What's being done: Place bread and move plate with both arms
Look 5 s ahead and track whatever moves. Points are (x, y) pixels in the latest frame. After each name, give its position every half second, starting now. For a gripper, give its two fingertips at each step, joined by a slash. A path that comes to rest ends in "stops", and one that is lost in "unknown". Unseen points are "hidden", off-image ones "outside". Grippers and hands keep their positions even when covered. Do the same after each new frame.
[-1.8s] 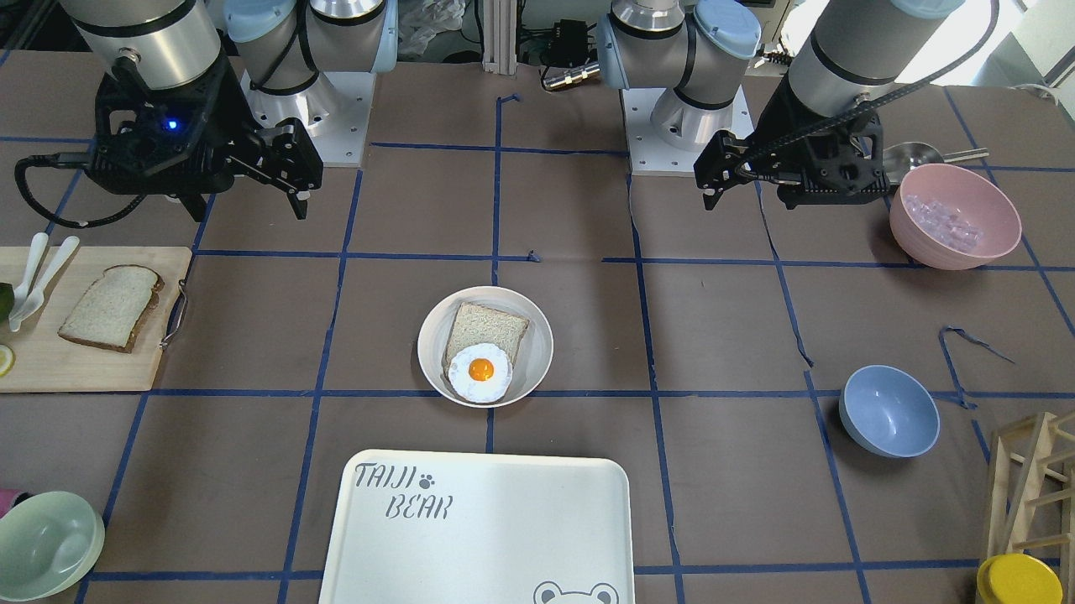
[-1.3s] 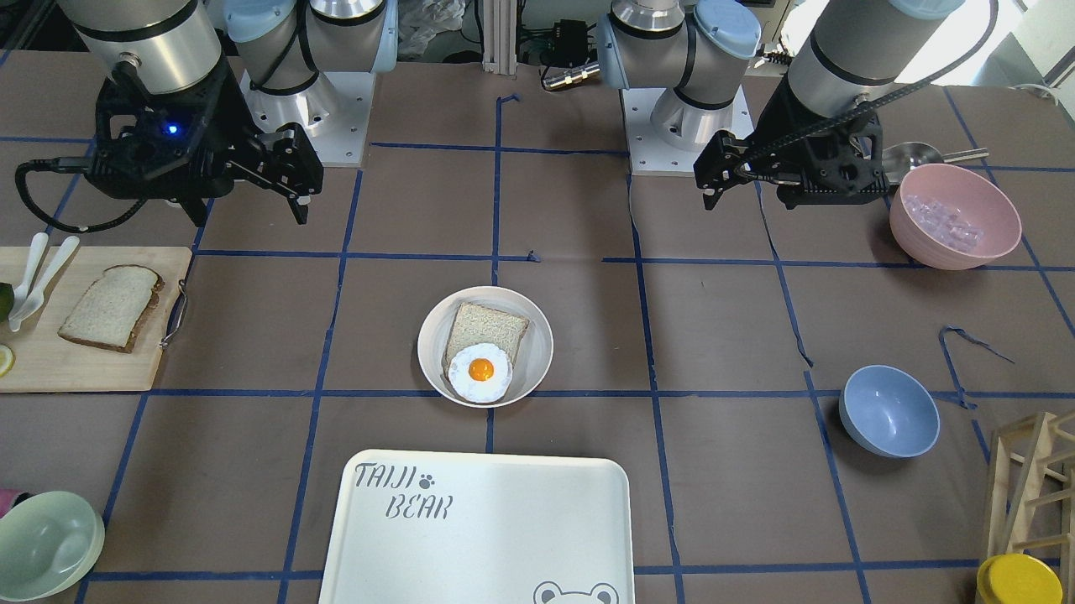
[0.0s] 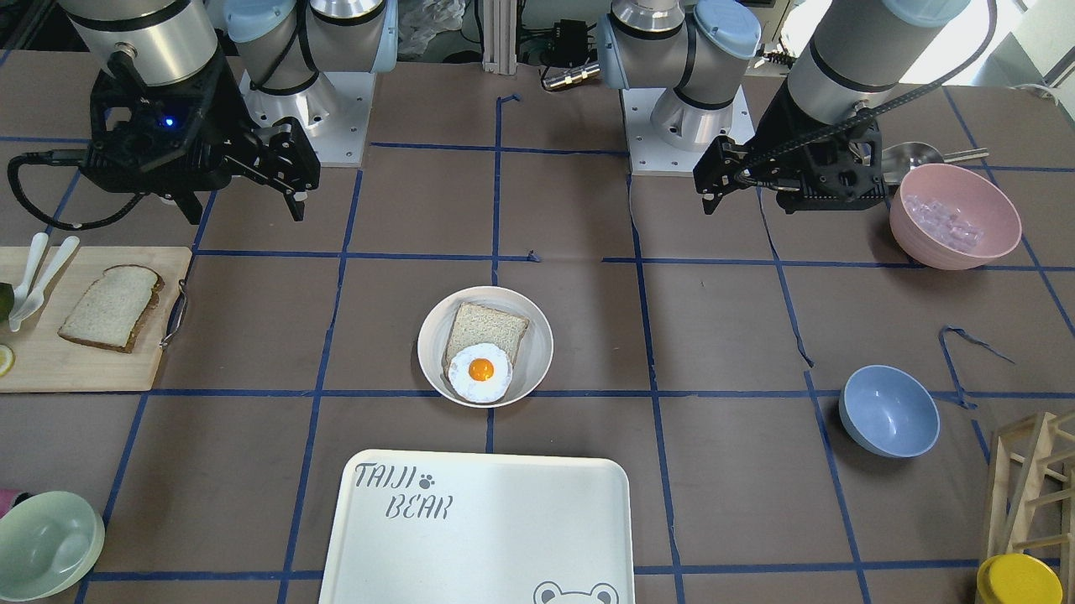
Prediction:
robot's right gripper: (297, 214)/(203, 217) (297, 209)/(202, 212) (301, 185)/(204, 190) (282, 194)/(182, 192) (284, 226)/(187, 225) (284, 238)/(189, 237) (179, 277)/(91, 271) (142, 317)/(67, 302) (148, 322)/(86, 296) (155, 317)/(98, 298) (152, 315)/(127, 308)

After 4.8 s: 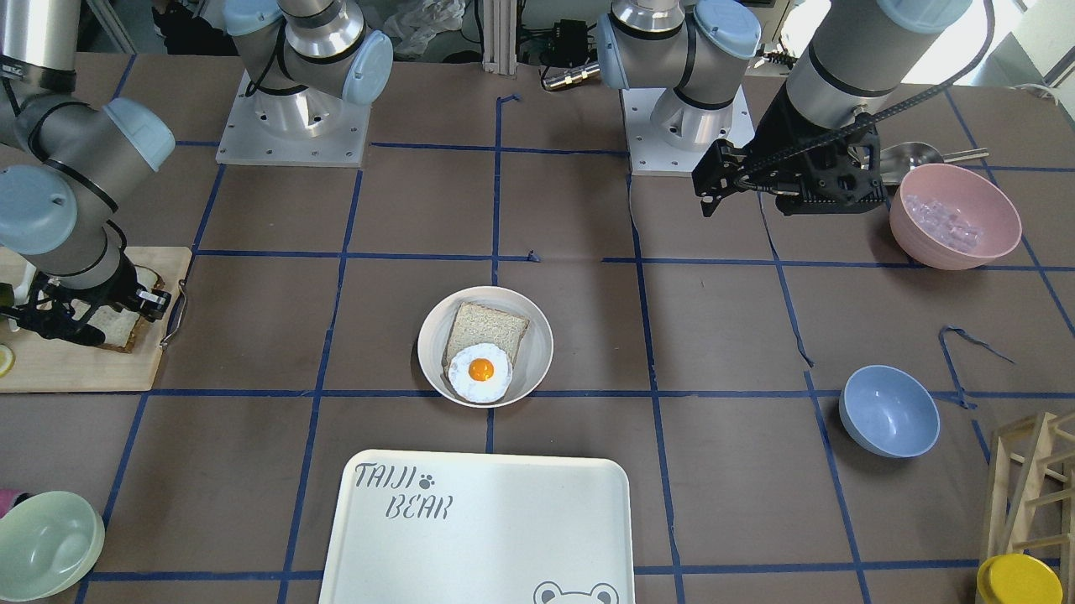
dark-crusted bread slice: (111, 307) (111, 307) (111, 307) (111, 307) (92, 317) (124, 331) (218, 345) (318, 356) (437, 347) (451, 349) (464, 350)
robot's right gripper: (155, 315)/(119, 305) (149, 314)/(133, 310) (146, 314)/(137, 312) (142, 314)/(139, 313) (125, 315)/(123, 314) (105, 312)/(102, 311) (173, 331)/(170, 330) (358, 330)/(356, 330) (470, 325)/(468, 324) (496, 327)/(494, 326) (498, 331)/(496, 330)

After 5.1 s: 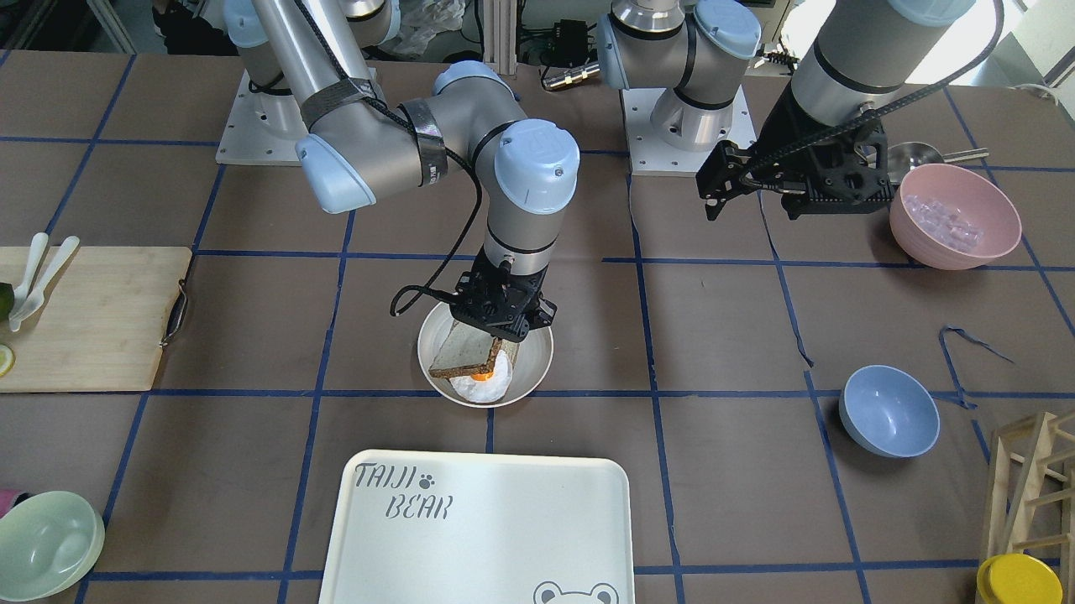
dark-crusted bread slice: (467, 351) (479, 351) (480, 351) (480, 351) (480, 351) (480, 351) (480, 351) (480, 351) (476, 353) (473, 372) (476, 410)
round white plate: (485, 346) (485, 346) (485, 346) (485, 346) (485, 346) (485, 346) (485, 346) (485, 346) (481, 348) (478, 369) (481, 408)
pale bread slice: (485, 339) (485, 339) (485, 339) (485, 339) (485, 339) (485, 339) (485, 339) (485, 339) (481, 342) (478, 362) (479, 399)
fried egg: (480, 372) (480, 372) (480, 372) (480, 372) (480, 372) (480, 372) (480, 372) (480, 372) (477, 376) (475, 400) (479, 442)
robot's left gripper: (782, 220)/(710, 218) (782, 221)/(710, 219) (780, 222)/(708, 220) (773, 232)/(702, 231) (759, 263)/(691, 266) (662, 328)/(598, 325) (600, 361)/(546, 354) (565, 373)/(526, 367) (548, 375)/(525, 371) (528, 371)/(525, 371) (527, 373)/(524, 372)
robot's right gripper: (498, 331)/(496, 330) (516, 339)/(487, 329) (526, 330)/(459, 314) (414, 285)/(335, 277) (279, 272)/(189, 267) (245, 260)/(152, 252) (280, 225)/(189, 223) (297, 213)/(204, 212) (307, 214)/(217, 214) stops

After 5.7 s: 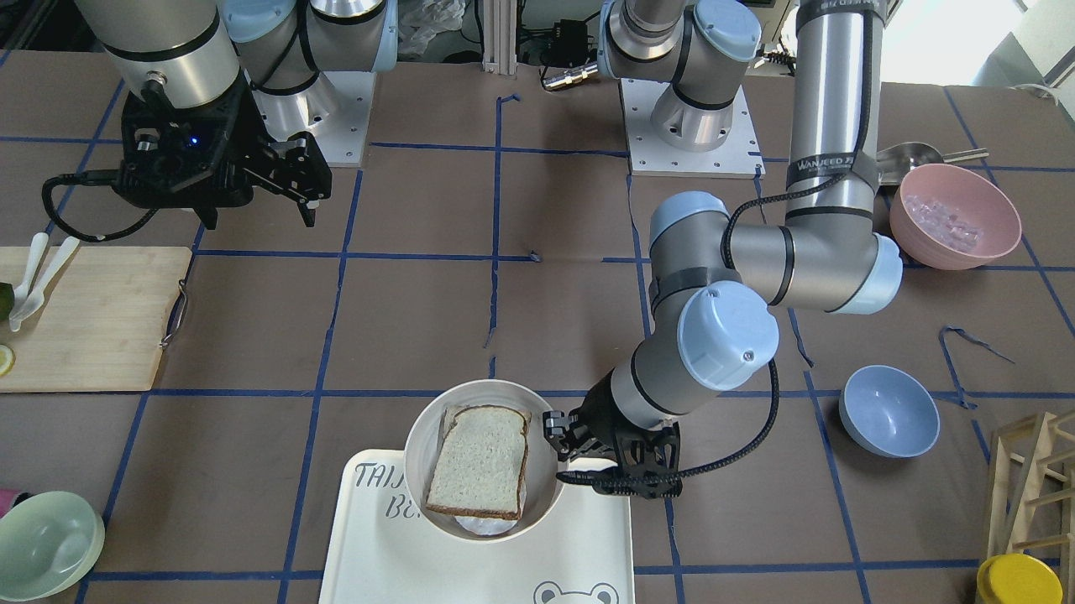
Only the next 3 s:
dark-crusted bread slice: (479, 461) (473, 516) (469, 555) stops
round white plate: (484, 460) (478, 510) (474, 546) stops
pale bread slice: (480, 450) (474, 504) (471, 543) stops
robot's left gripper: (556, 463)/(553, 463) (550, 547)/(547, 547) (546, 574)/(540, 574) (579, 554)/(528, 554) (668, 449)/(590, 451) (741, 311)/(661, 316) (742, 245)/(669, 249)

